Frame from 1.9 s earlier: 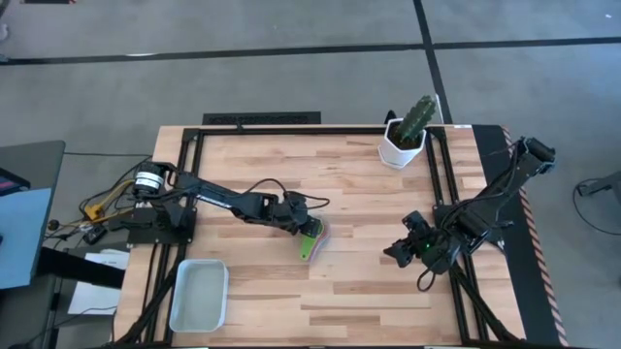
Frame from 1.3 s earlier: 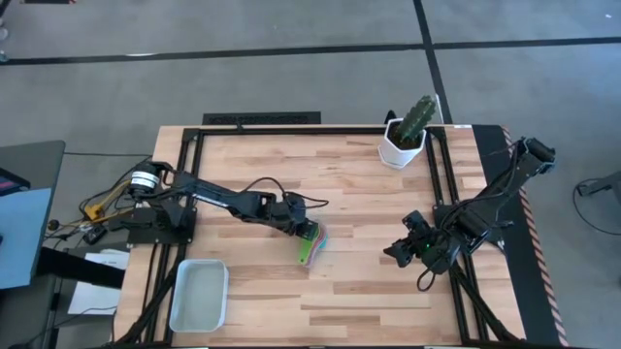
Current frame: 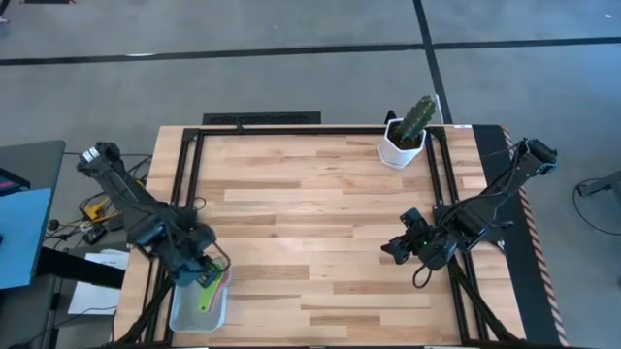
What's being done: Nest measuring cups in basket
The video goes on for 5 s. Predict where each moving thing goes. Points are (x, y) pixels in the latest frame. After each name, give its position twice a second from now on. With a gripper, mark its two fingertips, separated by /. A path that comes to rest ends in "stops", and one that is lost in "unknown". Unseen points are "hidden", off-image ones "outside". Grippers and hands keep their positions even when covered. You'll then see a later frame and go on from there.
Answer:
robot's left gripper: (210, 264)/(213, 268) (197, 270)/(201, 274) (200, 276)/(203, 279) (199, 278)/(202, 282) (192, 280)/(196, 287) (217, 240)/(220, 247) (274, 181)/(275, 184) (270, 159)/(270, 159) (248, 168)/(248, 168) (239, 180)/(239, 180) (238, 183)/(238, 183)
robot's right gripper: (381, 249)/(390, 244) (378, 244)/(387, 240) (378, 244)/(387, 240) (377, 245)/(386, 241) (374, 243)/(383, 237) (359, 238)/(361, 227) (343, 195)/(343, 187) (359, 179)/(359, 178) (379, 193)/(379, 193) (390, 196)/(390, 196) (390, 201)/(390, 201)

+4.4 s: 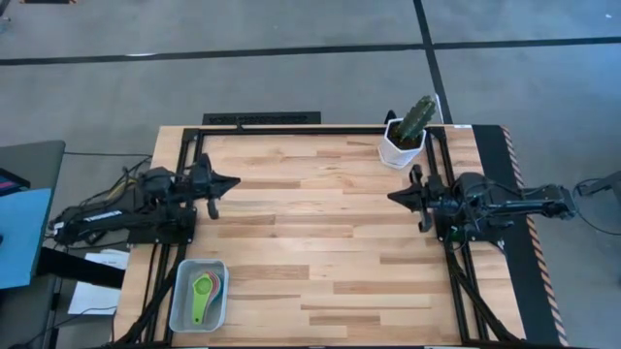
robot's right gripper: (388, 197)/(388, 196) (390, 201)/(390, 201) (391, 202)/(391, 202) (391, 204)/(391, 204) (389, 209)/(389, 208) stops

